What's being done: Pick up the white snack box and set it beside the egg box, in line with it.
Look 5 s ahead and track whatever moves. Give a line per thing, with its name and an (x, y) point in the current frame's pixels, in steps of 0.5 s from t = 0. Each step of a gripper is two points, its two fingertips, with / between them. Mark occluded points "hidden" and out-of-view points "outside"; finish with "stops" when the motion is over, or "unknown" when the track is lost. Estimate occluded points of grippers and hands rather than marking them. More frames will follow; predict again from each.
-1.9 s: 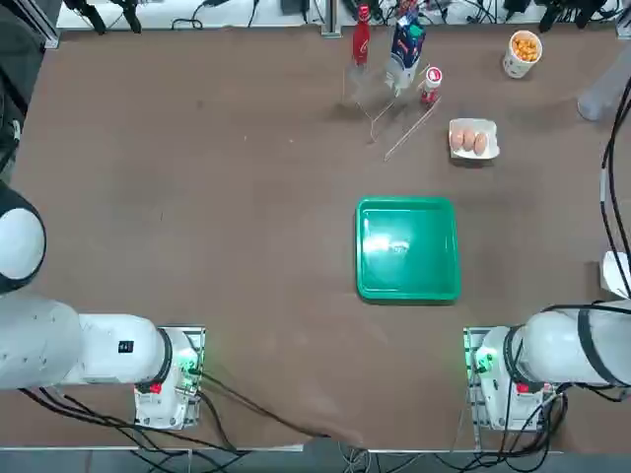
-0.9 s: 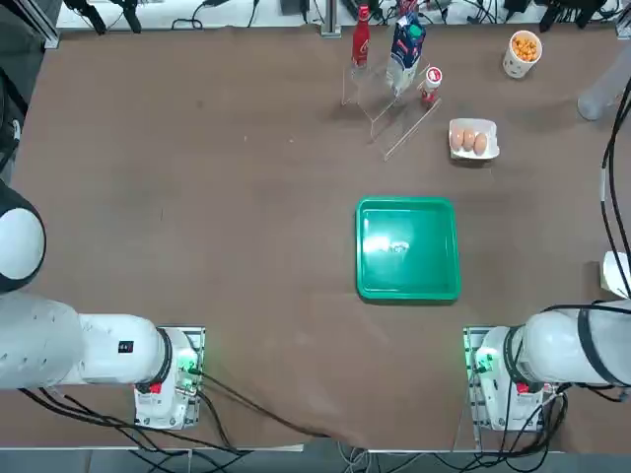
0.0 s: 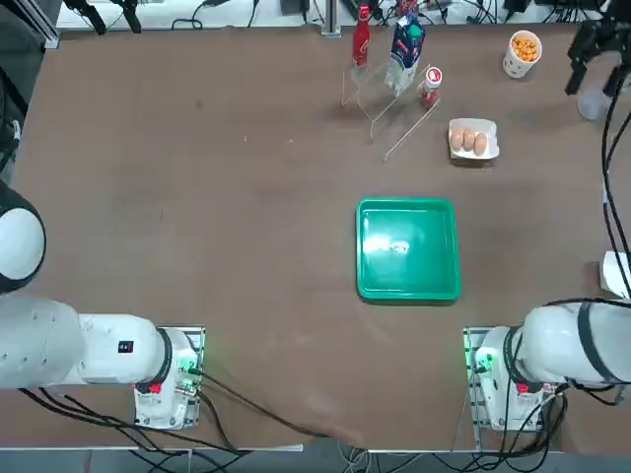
white snack box: (623, 274) (623, 274) (623, 274) (623, 274) (623, 274) (623, 274) (623, 274) (626, 272) hidden hidden (566, 127)
right gripper: (570, 94)/(608, 96) (586, 154)/(622, 162) (599, 216)/(629, 226) (593, 243)/(620, 253) (592, 261)/(616, 270) (596, 270)/(609, 275) (598, 275)/(602, 277) (599, 273)/(603, 275) outside (600, 151)/(604, 152) (538, 123)/(542, 124)

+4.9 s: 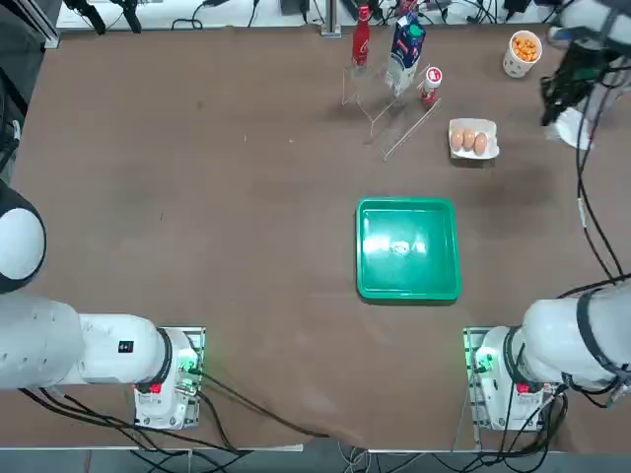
white snack box: (573, 128) (544, 124) (537, 130) (532, 137) (532, 144) (532, 143) (532, 141) stops
right gripper: (544, 123)/(548, 124) (519, 122)/(523, 123) (513, 128)/(517, 129) (509, 135)/(513, 136) (509, 143)/(512, 144) (508, 144)/(512, 144) (507, 143)/(512, 142) (502, 142)/(518, 140) (503, 125)/(528, 123) (516, 77)/(545, 80) (527, 35)/(559, 42)

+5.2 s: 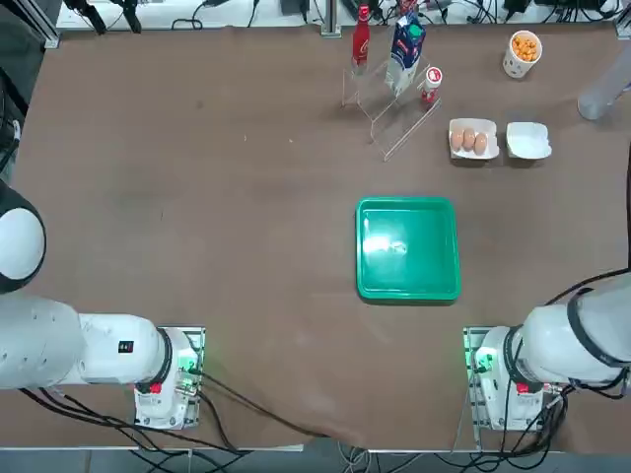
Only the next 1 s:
right gripper: outside (536, 29)/(574, 26) (536, 41)/(572, 39)

